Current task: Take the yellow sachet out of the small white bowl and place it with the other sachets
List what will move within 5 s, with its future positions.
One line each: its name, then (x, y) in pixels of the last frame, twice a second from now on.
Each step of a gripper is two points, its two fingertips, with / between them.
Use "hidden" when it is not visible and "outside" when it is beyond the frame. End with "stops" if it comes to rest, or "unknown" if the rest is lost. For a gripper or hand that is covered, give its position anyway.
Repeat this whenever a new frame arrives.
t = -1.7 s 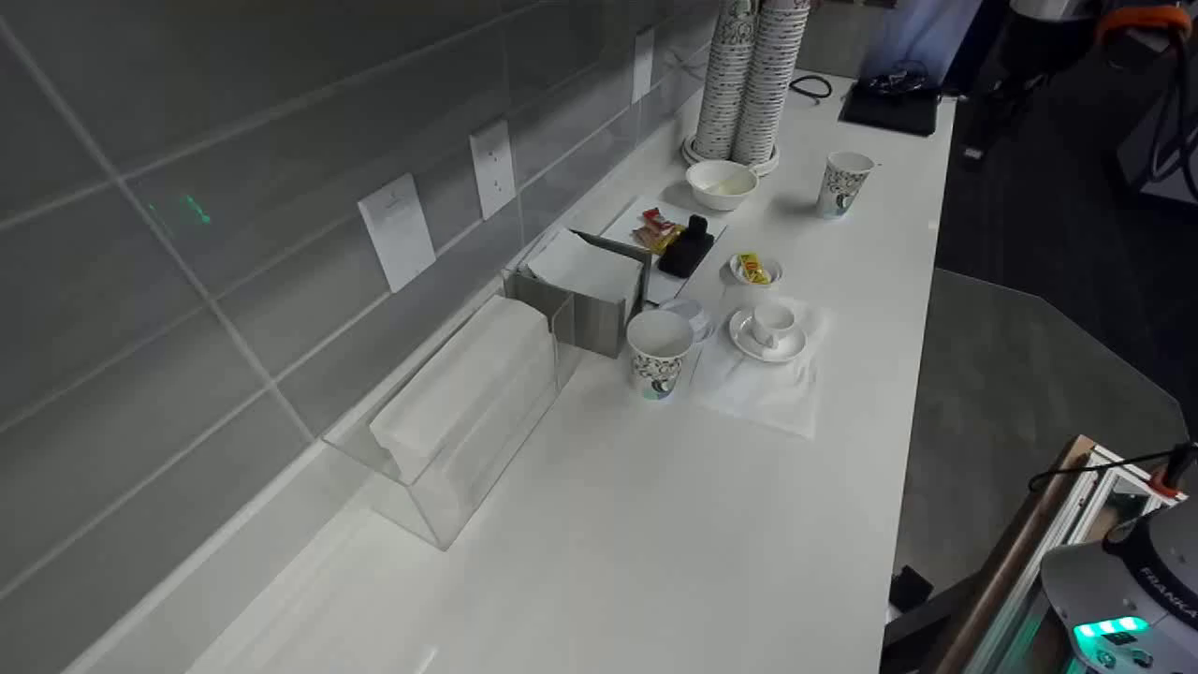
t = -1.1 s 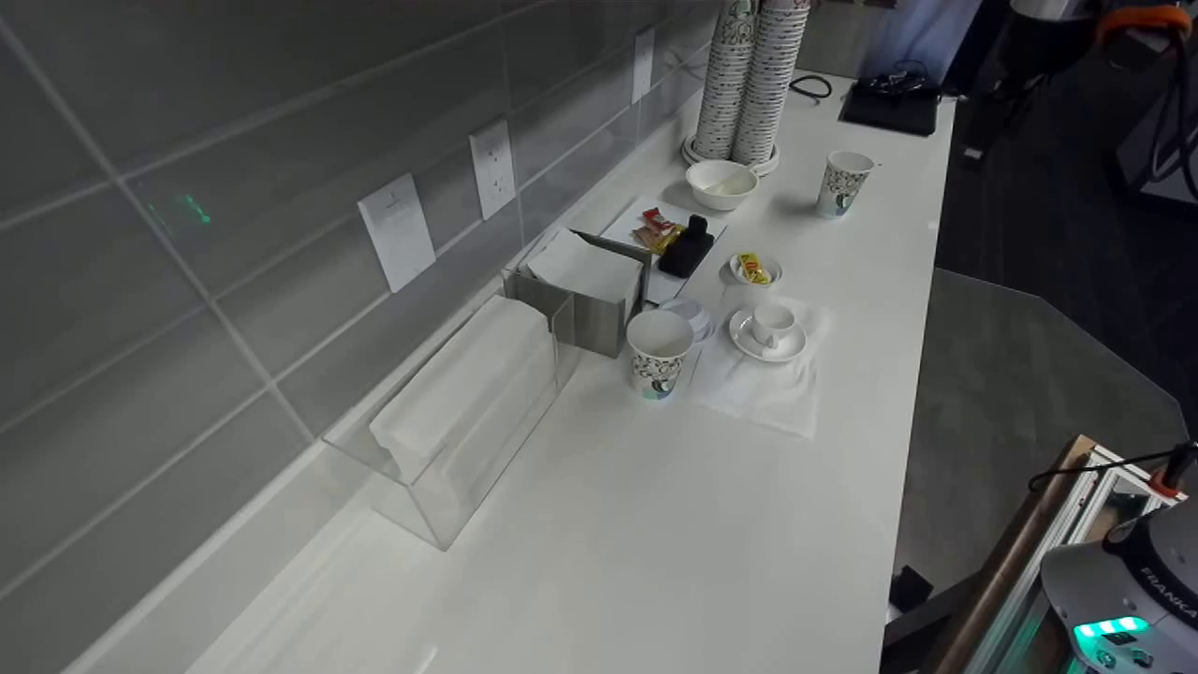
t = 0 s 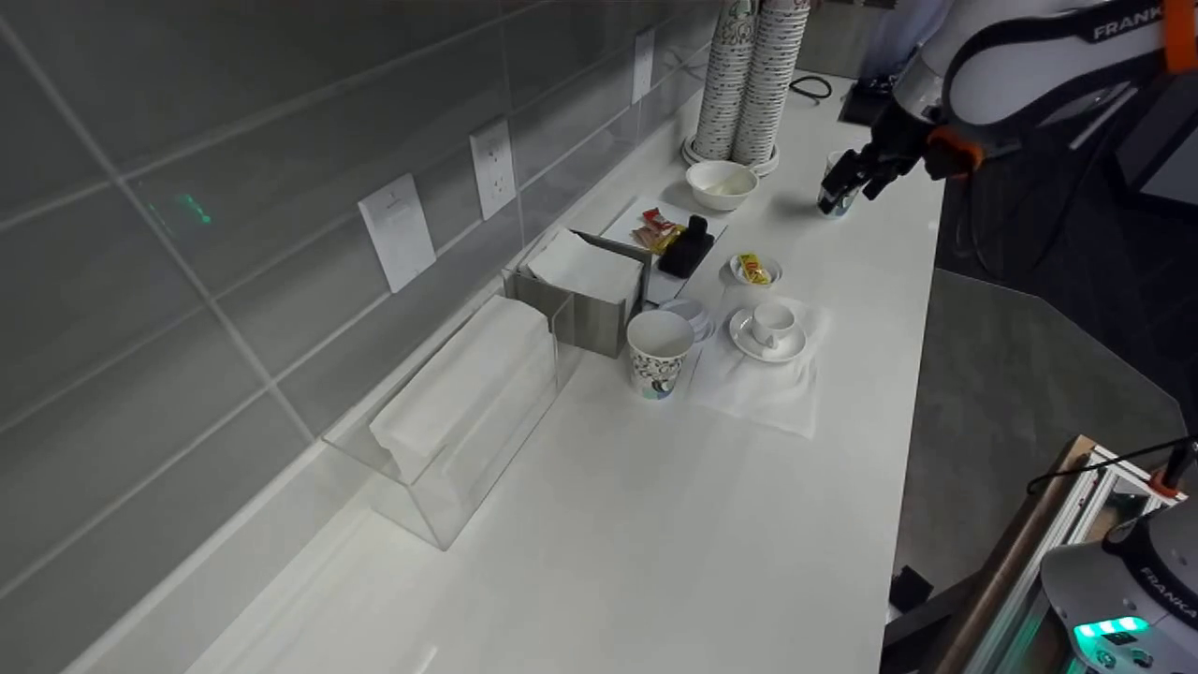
gripper: (865, 195)/(824, 208) (825, 232)/(783, 239) (807, 249)/(766, 255) (806, 250)/(765, 256) (789, 254)/(751, 257) (772, 258)/(743, 261) (765, 261)/(739, 263) (764, 265)/(740, 268) (763, 267)/(742, 270) (754, 265)/(742, 267) (747, 256)/(735, 258)

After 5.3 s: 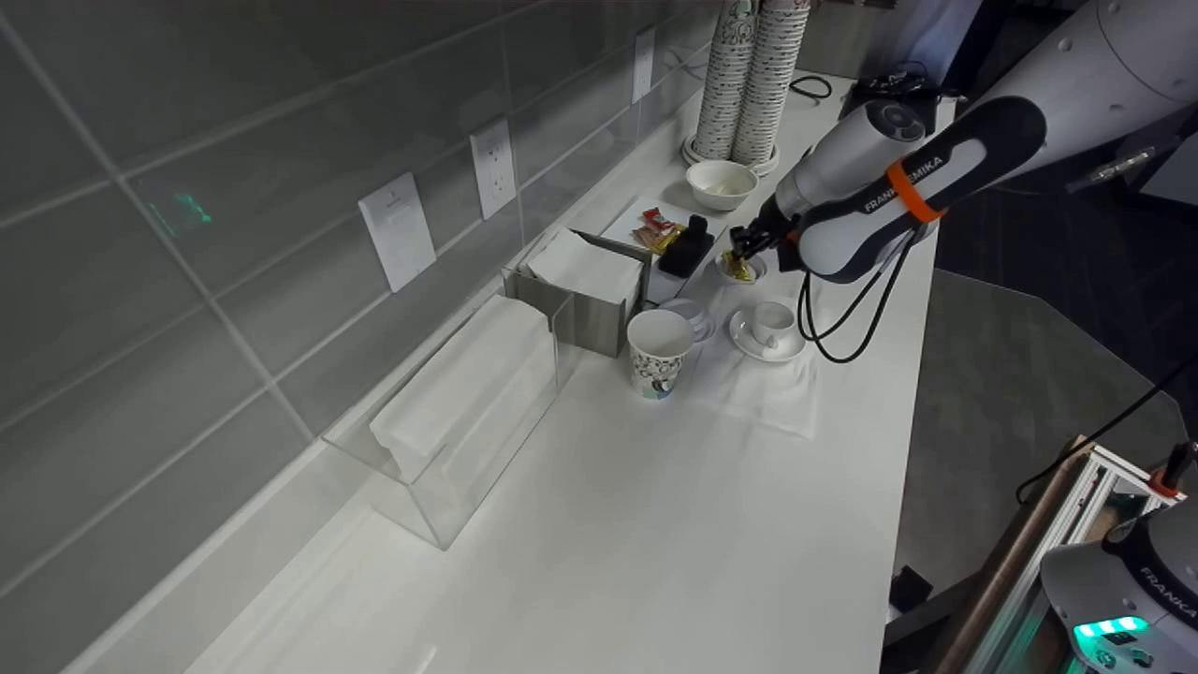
yellow sachet: (737, 266) (737, 266) (737, 266) (735, 264) (731, 261) (727, 249) (714, 229) (692, 205) (669, 203) (645, 218) (647, 224)
gripper: (743, 254)/(733, 256) (750, 254)/(736, 256) (752, 263)/(727, 268) (746, 266)/(728, 269) (740, 266)/(734, 268) (733, 254)/(732, 254) (716, 238)/(716, 239) (692, 217)/(692, 218) (673, 202)/(672, 202) (644, 225)/(644, 225) (643, 230)/(633, 232)

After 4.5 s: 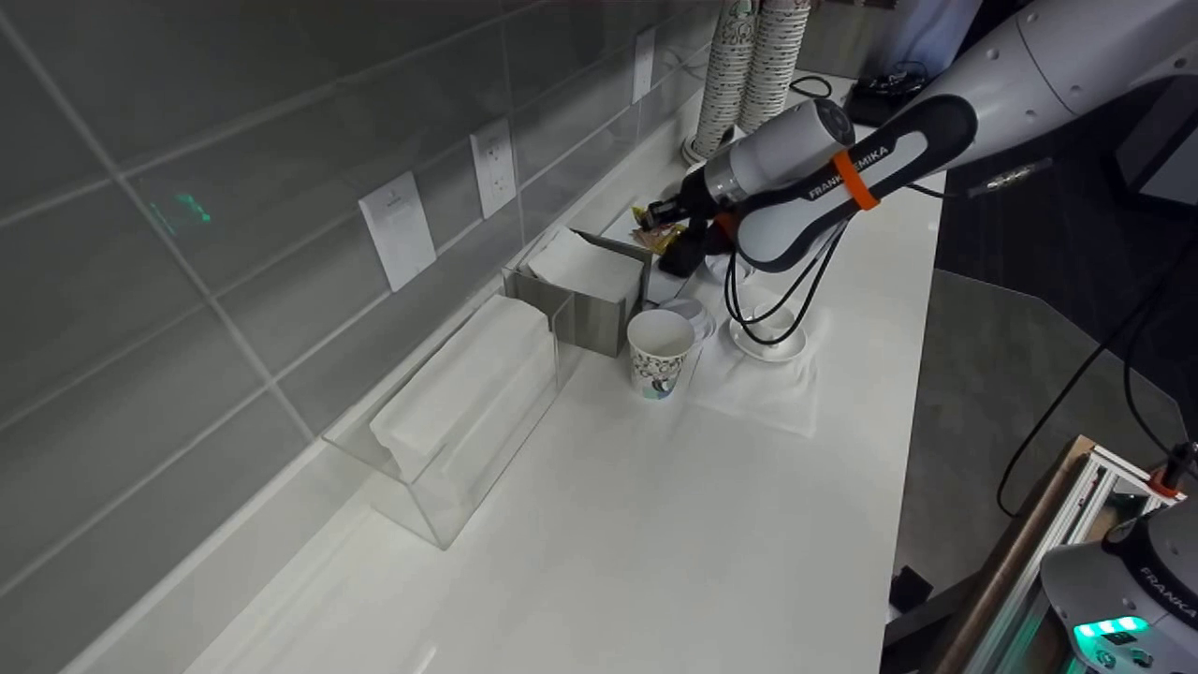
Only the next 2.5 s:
gripper: (644, 227)/(643, 227) (643, 230)/(632, 232) (651, 212)/(626, 216) (696, 208)/(663, 216) (757, 206)/(719, 218) (805, 188)/(765, 201)

